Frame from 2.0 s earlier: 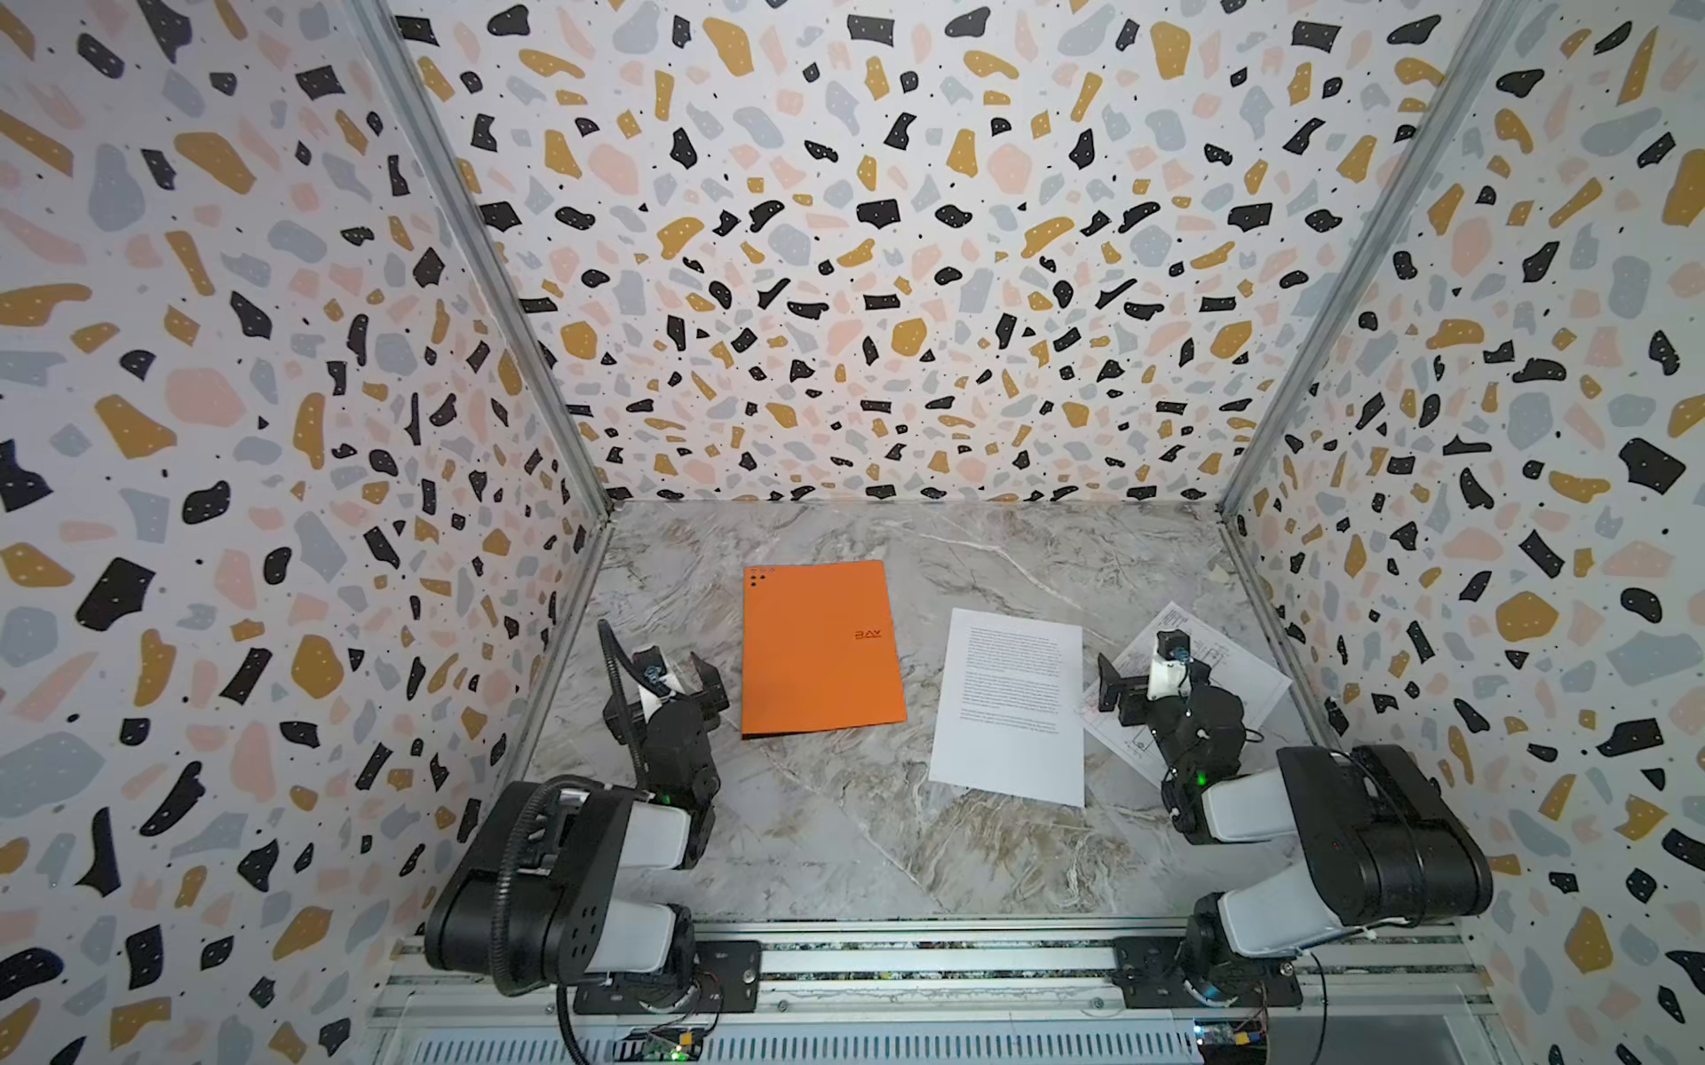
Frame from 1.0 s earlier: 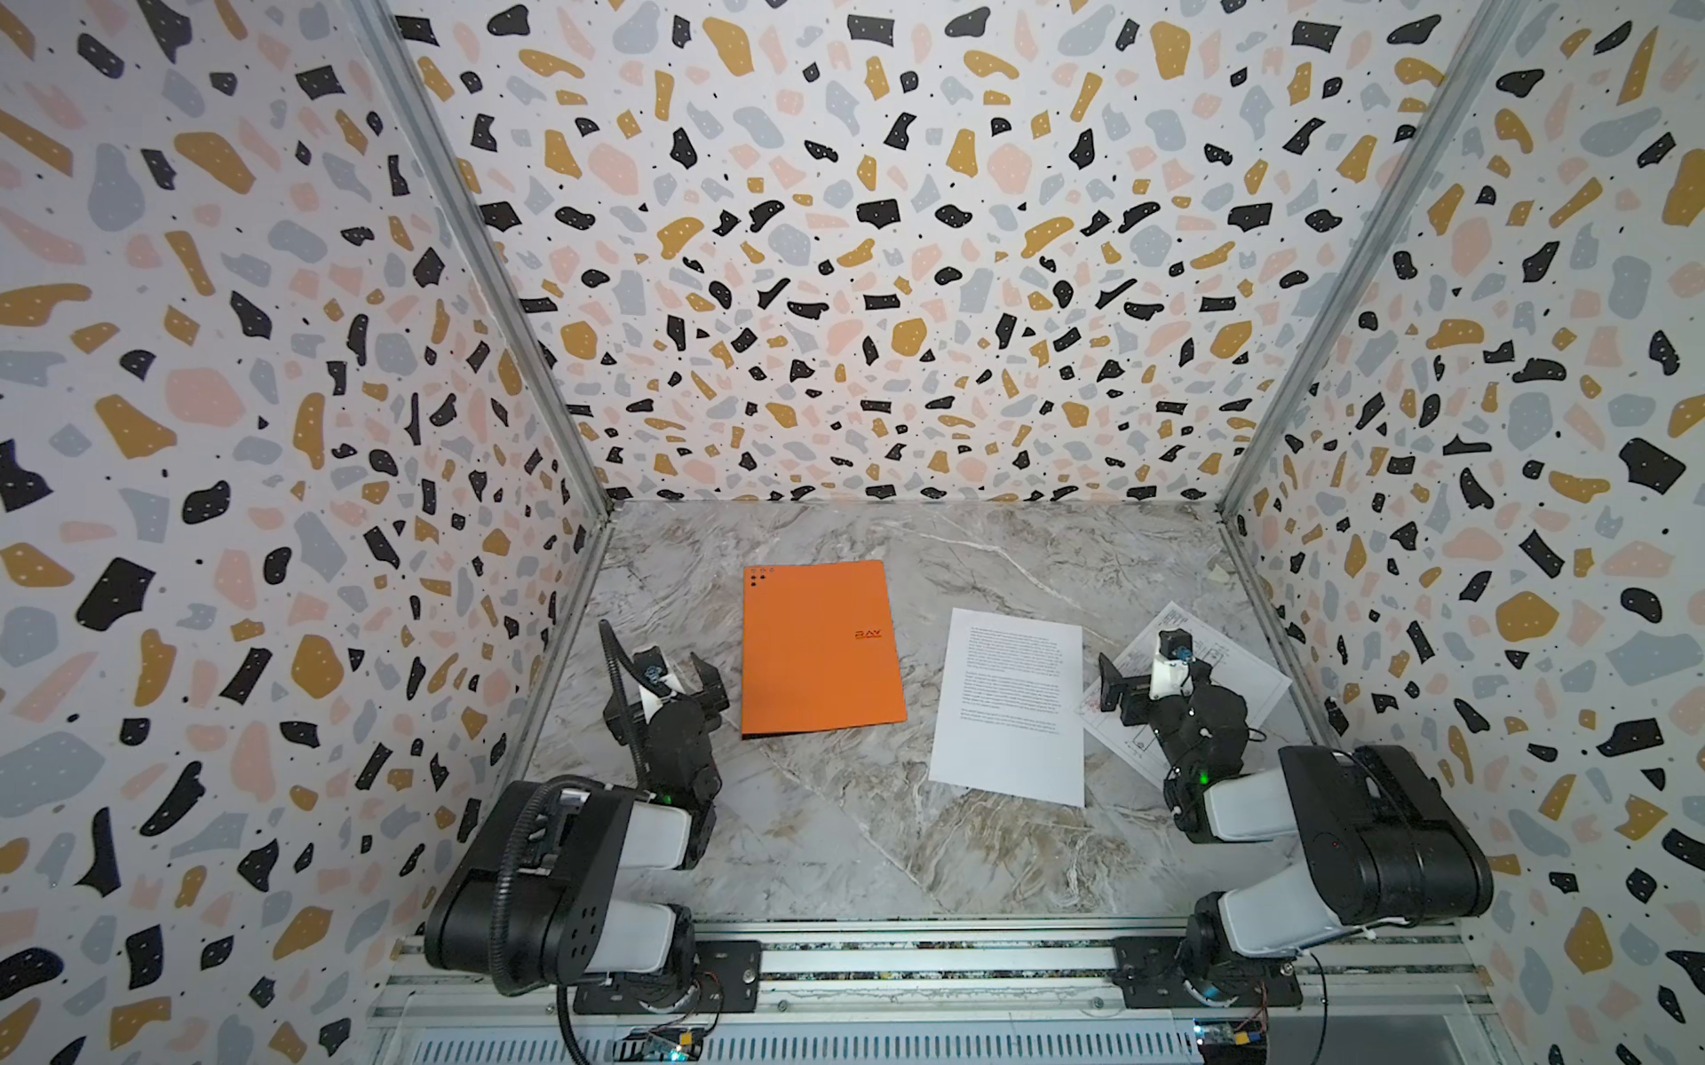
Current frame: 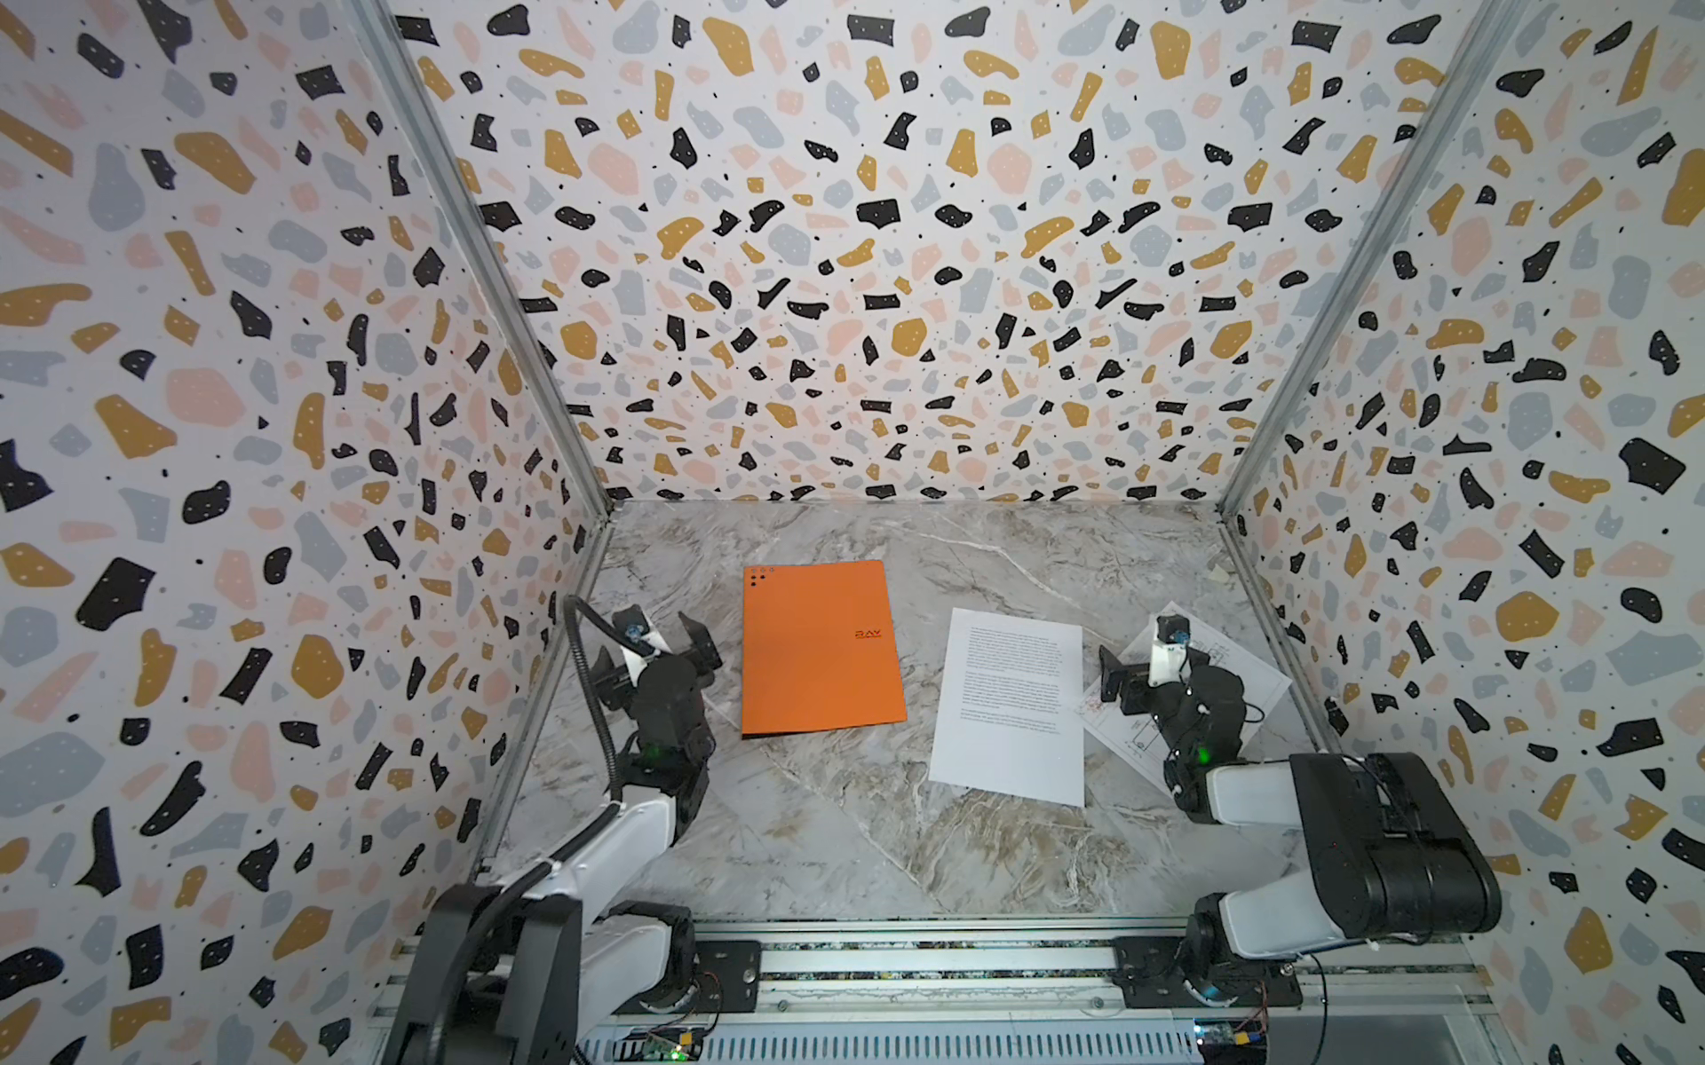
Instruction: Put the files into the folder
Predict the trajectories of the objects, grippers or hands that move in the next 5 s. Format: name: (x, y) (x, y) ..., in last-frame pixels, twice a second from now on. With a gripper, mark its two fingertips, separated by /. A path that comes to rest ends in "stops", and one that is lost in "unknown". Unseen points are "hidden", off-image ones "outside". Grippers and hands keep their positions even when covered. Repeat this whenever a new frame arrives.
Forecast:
orange folder with black interior: (821, 647) (821, 647) (821, 647) (821, 647) (821, 647) (821, 647) (830, 635) (841, 636) (857, 642) (872, 645) (876, 646)
left gripper: (605, 647)/(682, 612) (657, 656)/(714, 650) (708, 664)/(747, 688) (745, 668)/(770, 706) (764, 664)/(782, 703) (782, 660)/(798, 700) (806, 660)/(817, 700) (810, 660)/(820, 700) (822, 658)/(830, 698) (835, 662)/(840, 702) (842, 678)/(843, 717)
right gripper: (1100, 647)/(1188, 642) (1041, 650)/(1103, 642) (981, 653)/(1017, 642) (938, 655)/(963, 640) (914, 663)/(942, 645) (901, 666)/(930, 647) (900, 666)/(930, 644) (903, 673)/(932, 652) (915, 685)/(942, 664) (929, 692)/(955, 671) (942, 692)/(965, 675)

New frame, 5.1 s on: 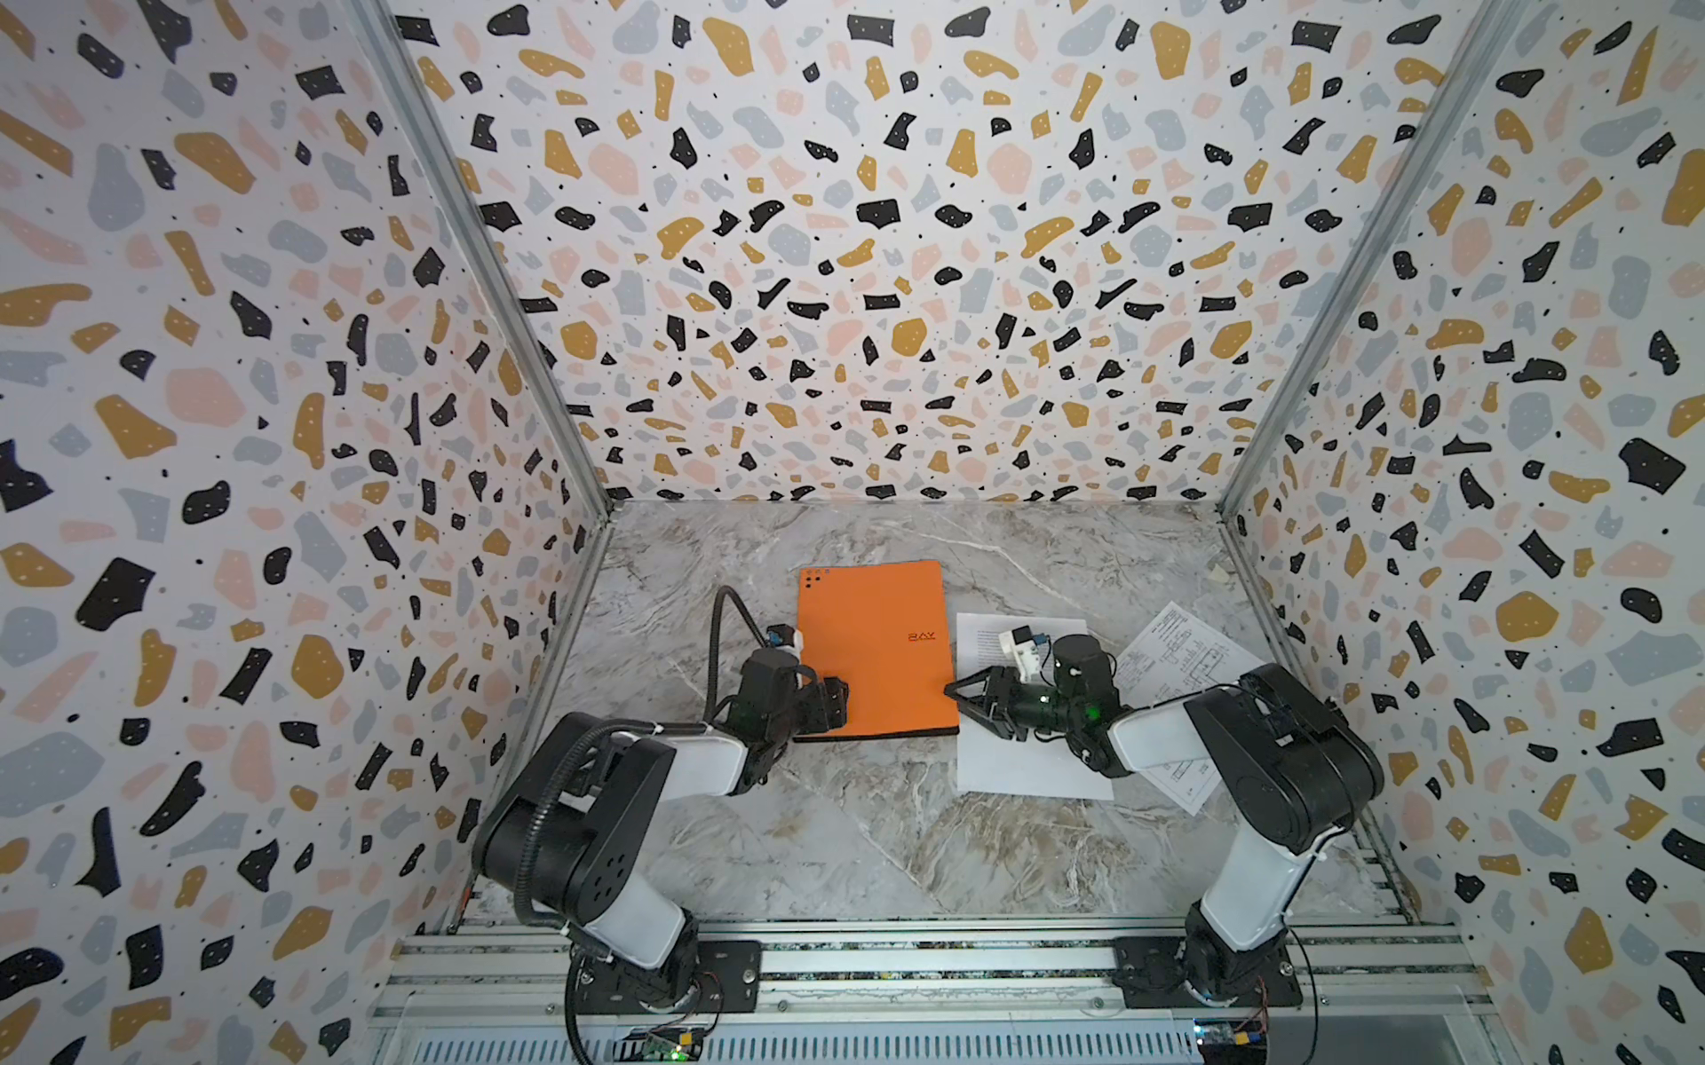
left gripper: (844, 682)/(844, 722) (854, 684)/(849, 724) (855, 682)/(850, 724) (863, 676)/(858, 724) (826, 716)/(895, 748) (854, 714)/(924, 734) (871, 703)/(939, 723) (879, 698)/(942, 713) (883, 698)/(941, 703) (874, 692)/(923, 692) (830, 699)/(883, 701)
right gripper: (946, 692)/(967, 676) (943, 685)/(965, 674) (946, 698)/(967, 684) (935, 692)/(956, 679) (932, 679)/(954, 668) (934, 674)/(955, 663) (935, 668)/(956, 657) (935, 665)/(956, 654) (935, 663)/(956, 653) (949, 658)/(968, 637) (947, 661)/(968, 637)

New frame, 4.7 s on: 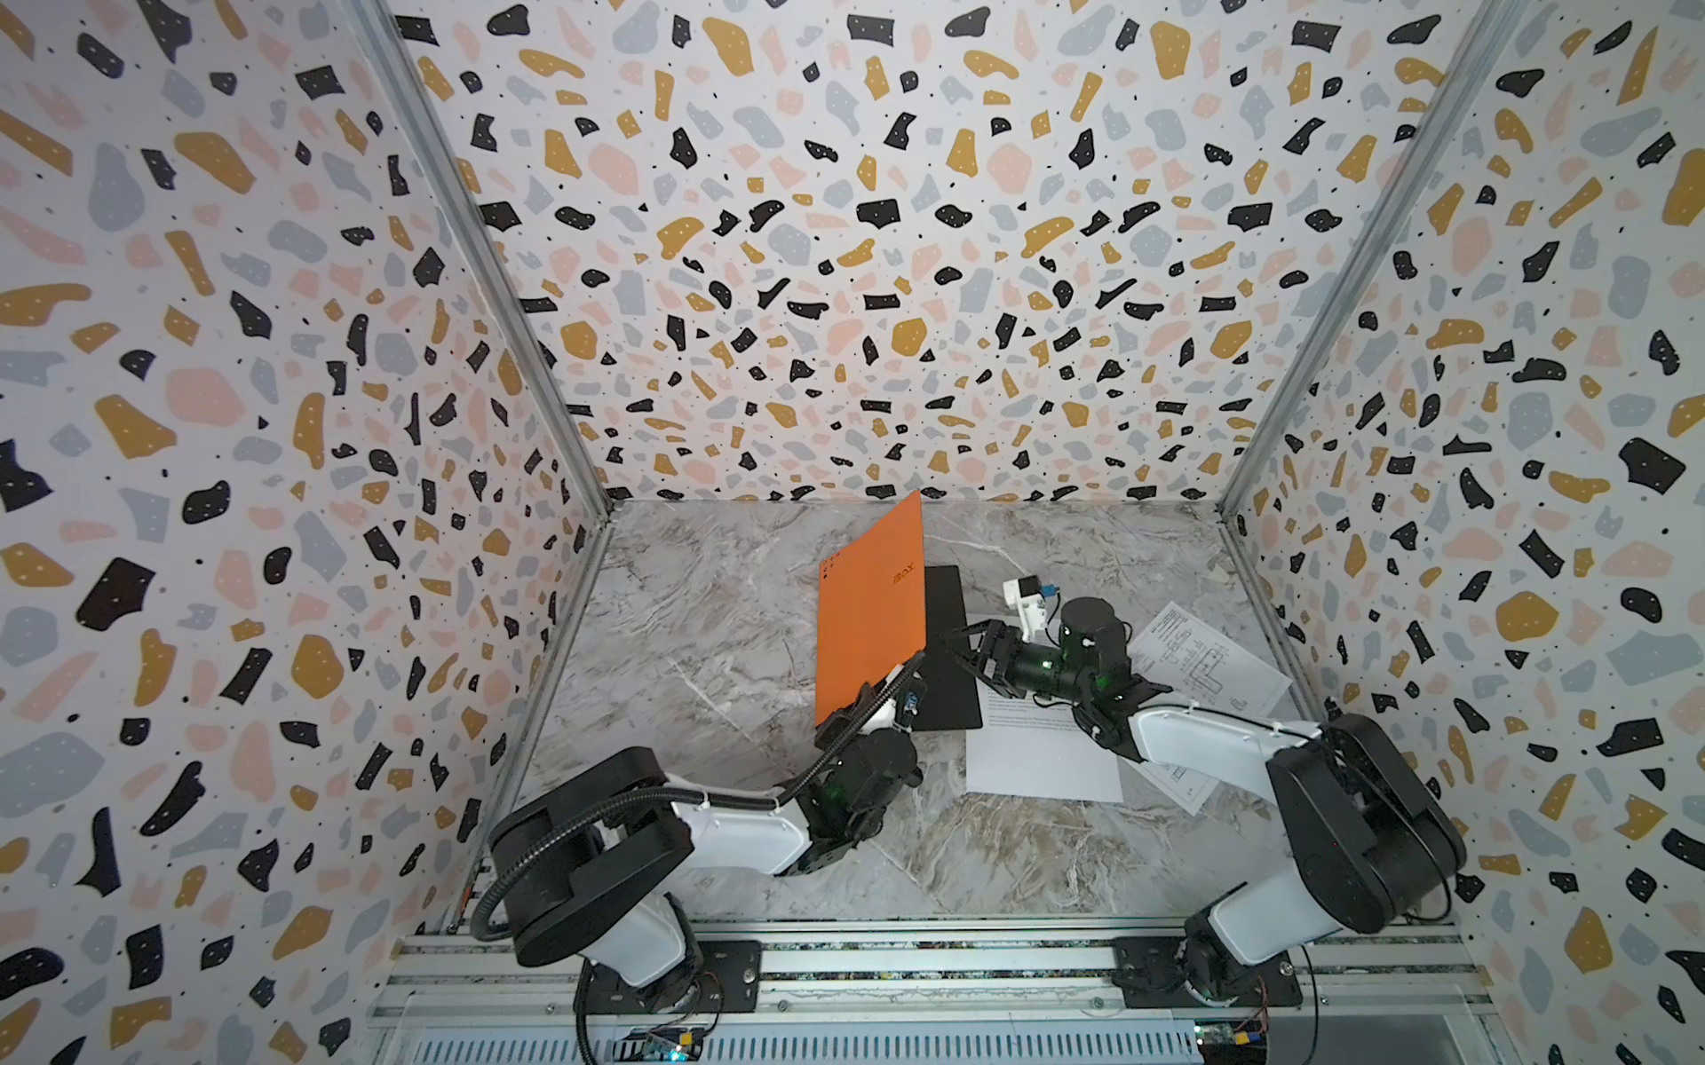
orange folder with black interior: (885, 628) (863, 627) (836, 628) (813, 640) (810, 652) (810, 652) (810, 652) (810, 652) (810, 652) (816, 654) (826, 659)
left gripper: (869, 690)/(914, 687) (804, 705)/(862, 710) (741, 706)/(815, 704) (694, 694)/(778, 665) (700, 684)/(773, 655) (758, 662)/(807, 661) (809, 646)/(835, 667) (821, 647)/(841, 673) (825, 647)/(844, 674) stops
right gripper: (956, 655)/(975, 628) (941, 665)/(963, 643) (932, 671)/(956, 652) (932, 671)/(956, 652) (938, 670)/(961, 651) (951, 666)/(972, 647) (964, 666)/(986, 648) (1001, 675)/(1025, 659) (1012, 678)/(1036, 662) stops

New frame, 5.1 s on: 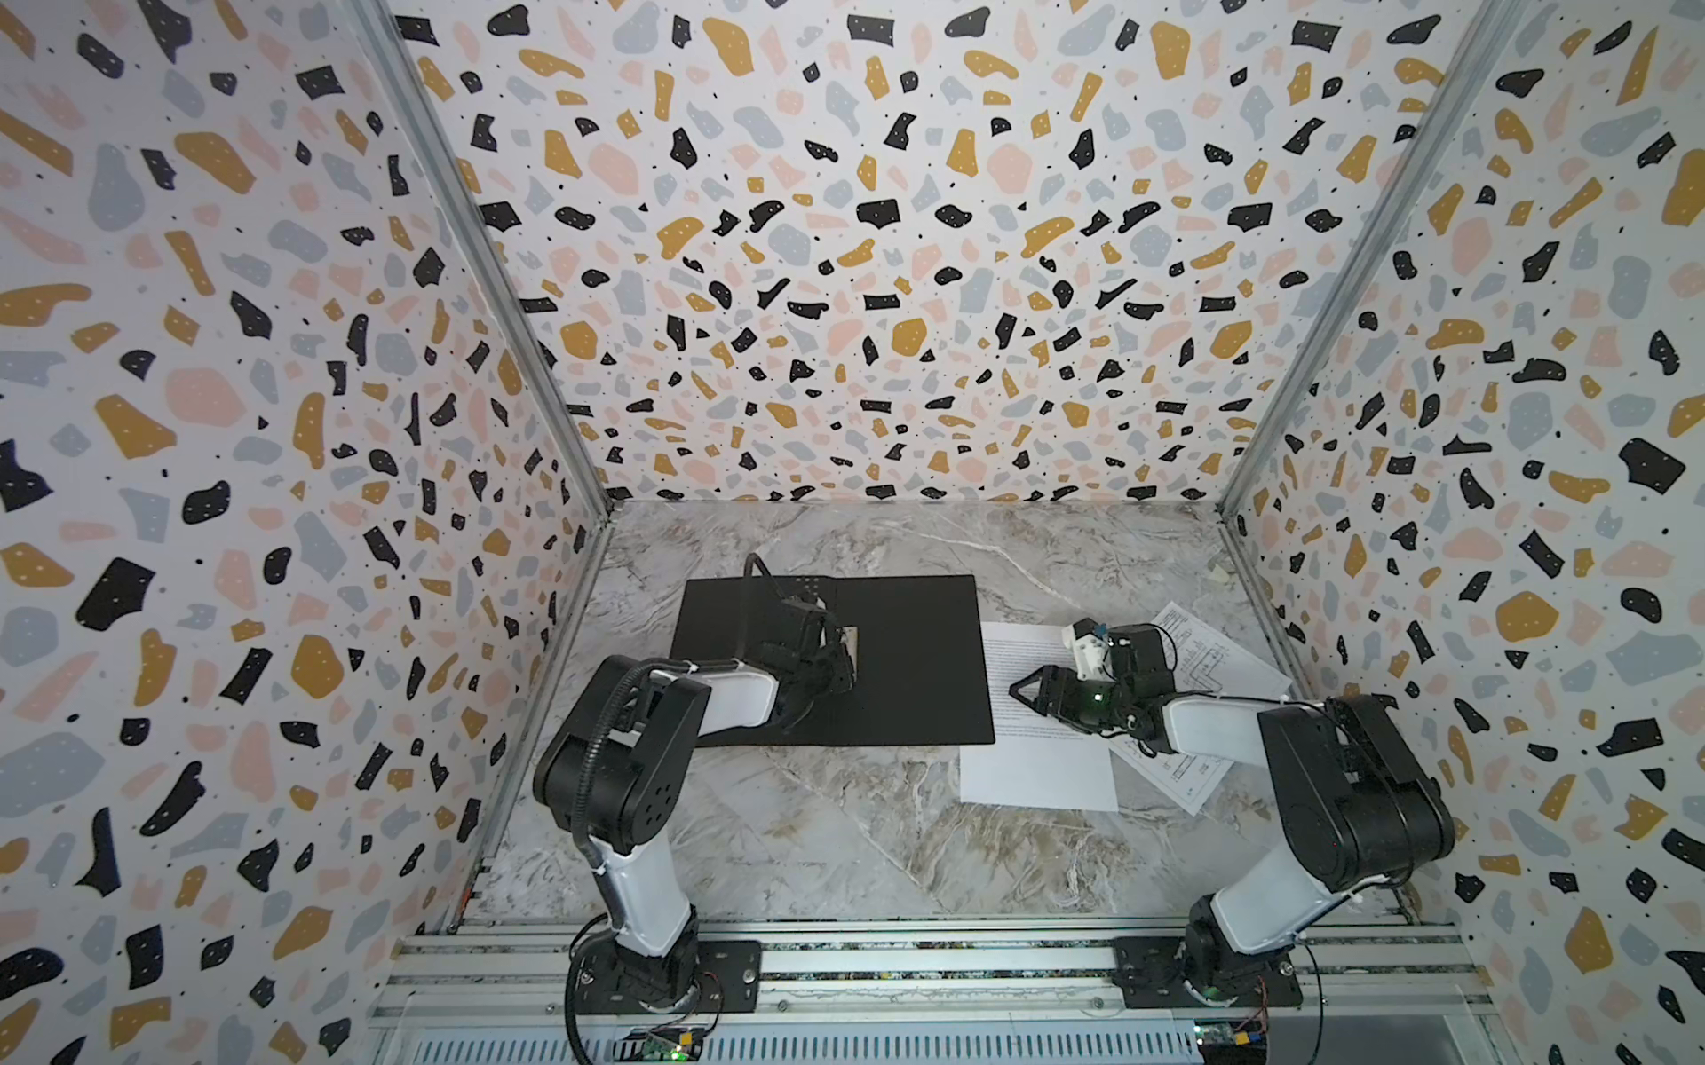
left gripper: (836, 655)/(852, 684) (850, 663)/(866, 700) (844, 651)/(859, 682) (839, 639)/(852, 665) (844, 626)/(858, 650) (844, 628)/(856, 653) stops
right gripper: (1010, 690)/(1034, 671) (1007, 679)/(1031, 660) (991, 672)/(1017, 655) (976, 666)/(1002, 649) (930, 668)/(956, 652) (901, 676)/(930, 658) (881, 680)/(910, 661) (867, 681)/(894, 662) stops

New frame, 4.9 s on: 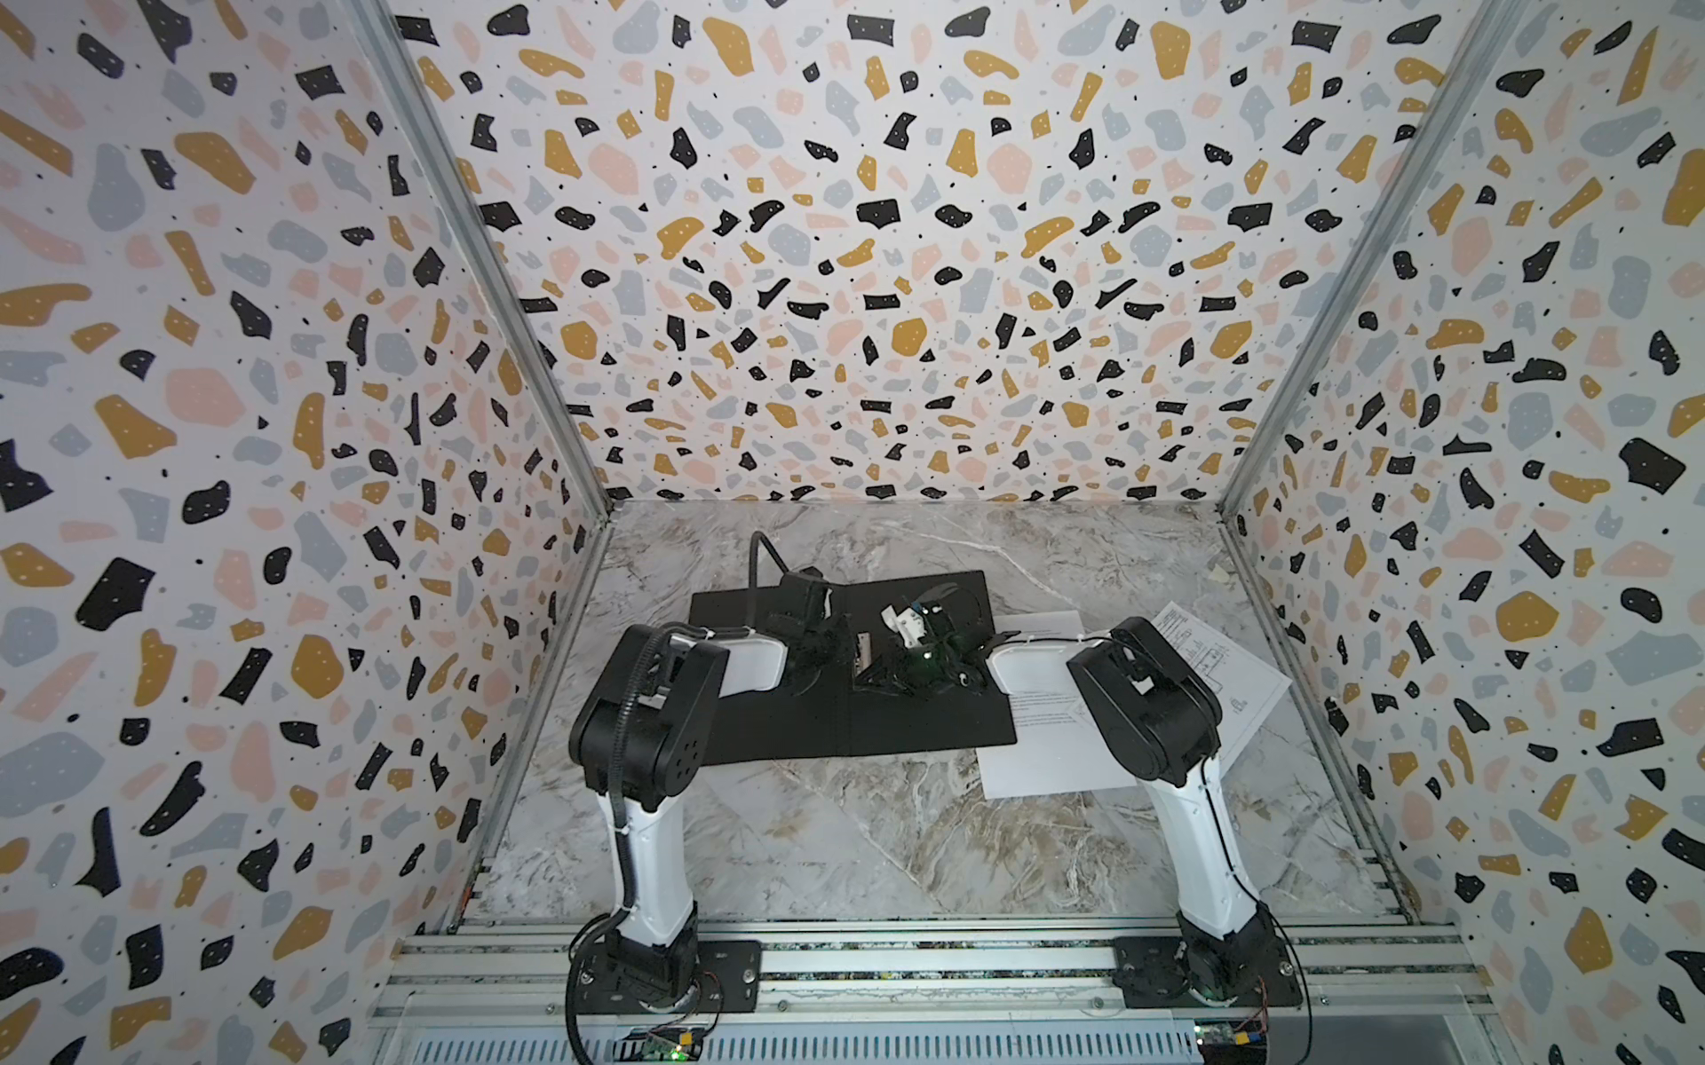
left gripper: (834, 634)/(844, 658) (836, 631)/(847, 655) (838, 631)/(849, 655) (840, 631)/(851, 655) (842, 631)/(852, 655) (842, 631)/(852, 655) (847, 623)/(858, 647) (855, 607)/(871, 626) (863, 594)/(877, 615) (859, 616)/(877, 637) (875, 616)/(894, 635)
right gripper: (855, 682)/(882, 663) (861, 679)/(887, 660) (863, 677)/(890, 659) (866, 675)/(893, 658) (869, 668)/(895, 652) (903, 668)/(930, 650) (916, 674)/(943, 655) (914, 676)/(940, 658) (916, 679)/(943, 660) (948, 661)/(972, 640) (996, 664)/(1016, 638)

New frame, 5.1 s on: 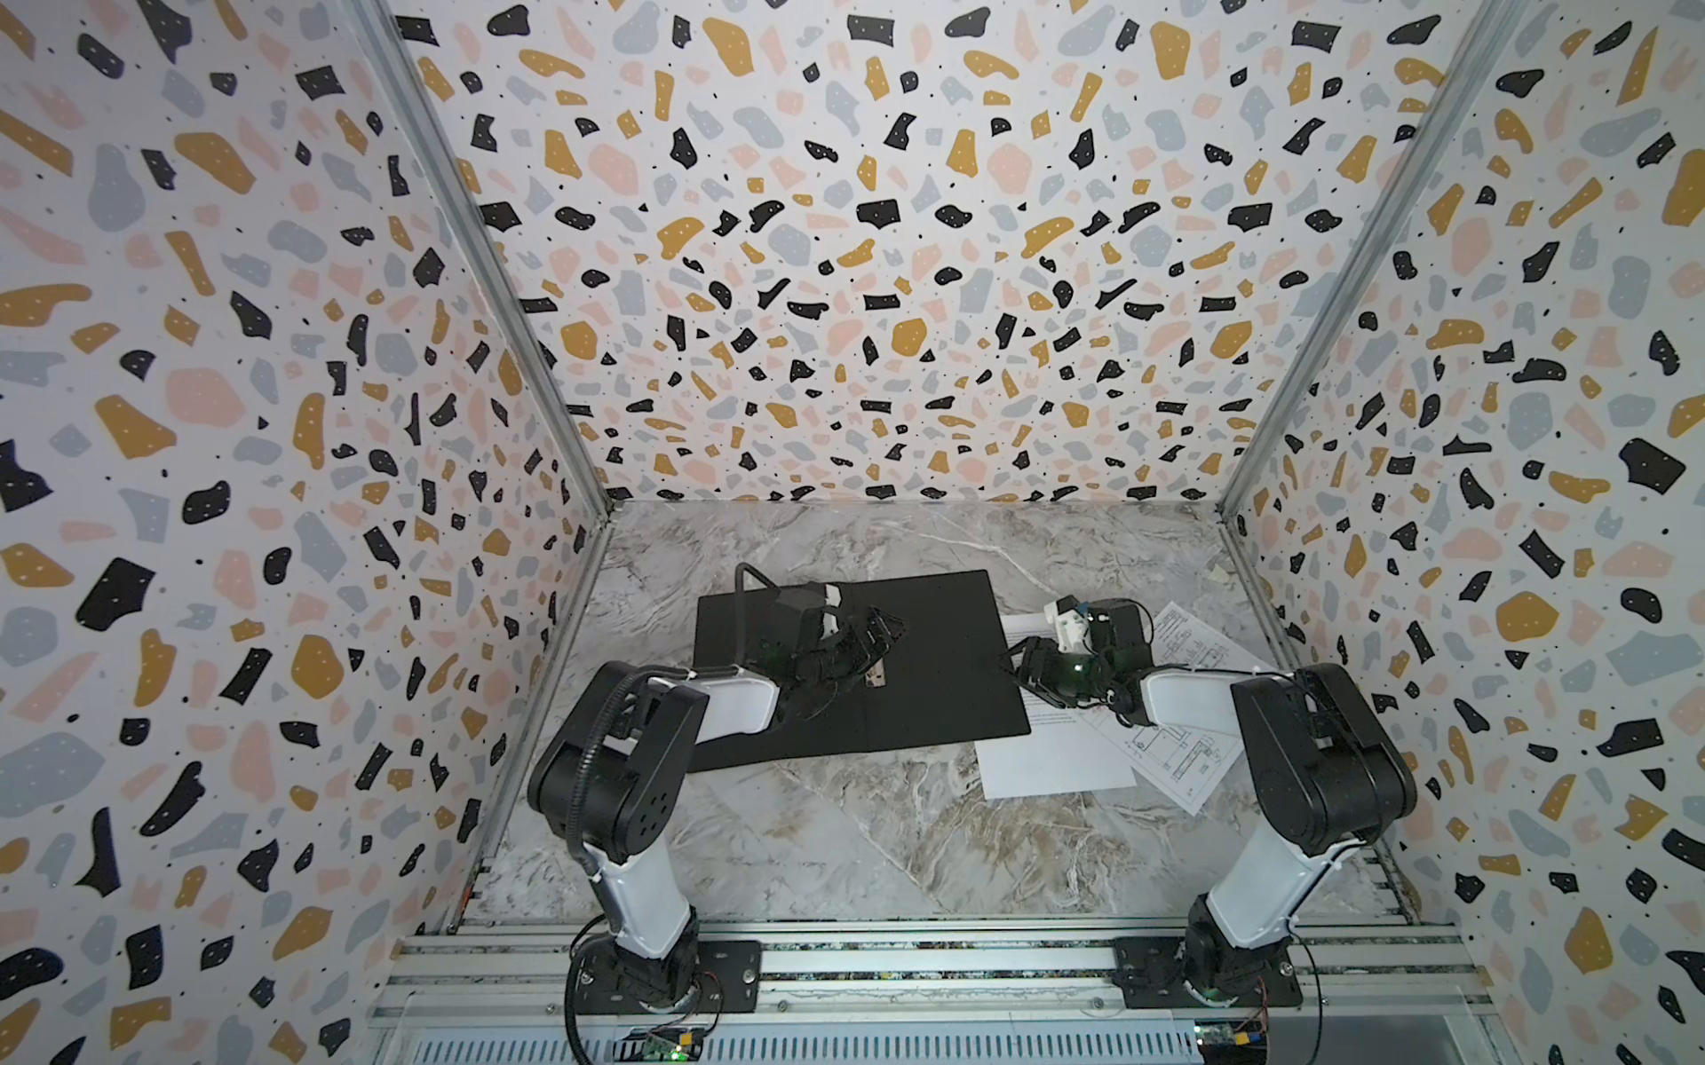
left gripper: (879, 615)/(898, 634) (871, 556)/(900, 572) (867, 559)/(896, 577) (862, 588)/(883, 610) (853, 608)/(869, 636) (842, 620)/(858, 650) (836, 631)/(850, 658) (853, 658)/(867, 693) (910, 703)/(918, 746) (961, 714)/(962, 761) (985, 714)/(982, 761)
right gripper: (1007, 666)/(1026, 639) (1010, 668)/(1031, 647) (1012, 668)/(1033, 647) (1009, 668)/(1030, 647) (1007, 668)/(1028, 647) (999, 671)/(1020, 650) (978, 676)/(1002, 658) (1016, 672)/(1042, 656) (1049, 671)/(1078, 653) (1083, 681)/(1112, 662) (1134, 692)/(1158, 668)

